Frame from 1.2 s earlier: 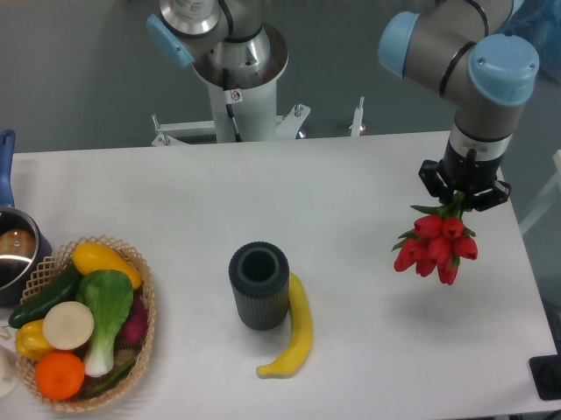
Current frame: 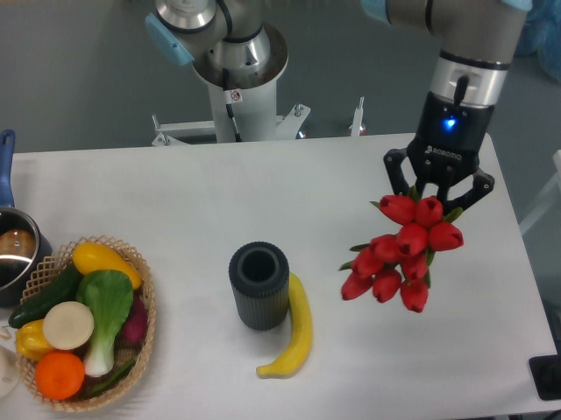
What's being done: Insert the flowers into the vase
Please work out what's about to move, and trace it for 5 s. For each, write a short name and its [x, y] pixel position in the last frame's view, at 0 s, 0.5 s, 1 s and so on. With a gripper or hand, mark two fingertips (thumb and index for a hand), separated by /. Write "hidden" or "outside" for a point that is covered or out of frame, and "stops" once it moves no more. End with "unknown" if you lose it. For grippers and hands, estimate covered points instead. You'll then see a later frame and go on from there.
red tulip bouquet: [403, 249] [362, 214] [319, 180] [288, 168] [275, 173] [271, 188] [269, 209] [260, 228] [248, 256] stops
gripper: [419, 231]/[419, 231] [369, 229]/[369, 229] [316, 208]/[316, 208] [282, 197]/[282, 197] [271, 203]/[271, 203] [271, 213]/[269, 211] [273, 236]/[268, 231] [270, 252]/[259, 241] [284, 269]/[254, 238] [295, 267]/[254, 227] [349, 214]/[298, 184]

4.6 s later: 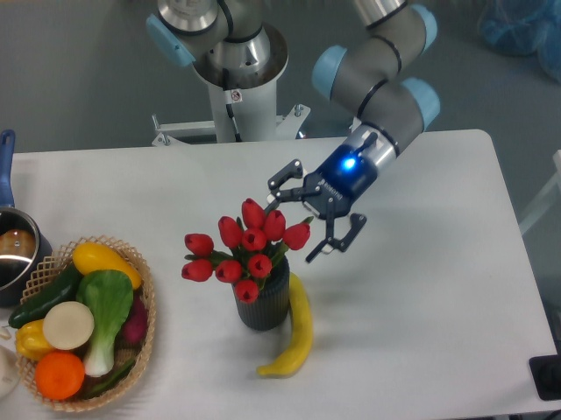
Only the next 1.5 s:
red tulip bouquet: [248, 254] [246, 254] [216, 243] [200, 236]
dark ribbed vase: [259, 286] [259, 286] [231, 275] [216, 270]
human hand: outside [273, 333]/[218, 290] [252, 309]/[197, 284] [239, 295]/[185, 281]
gripper: [303, 264]/[260, 225] [358, 198]/[304, 172] [435, 152]/[376, 143] [464, 165]/[413, 154]

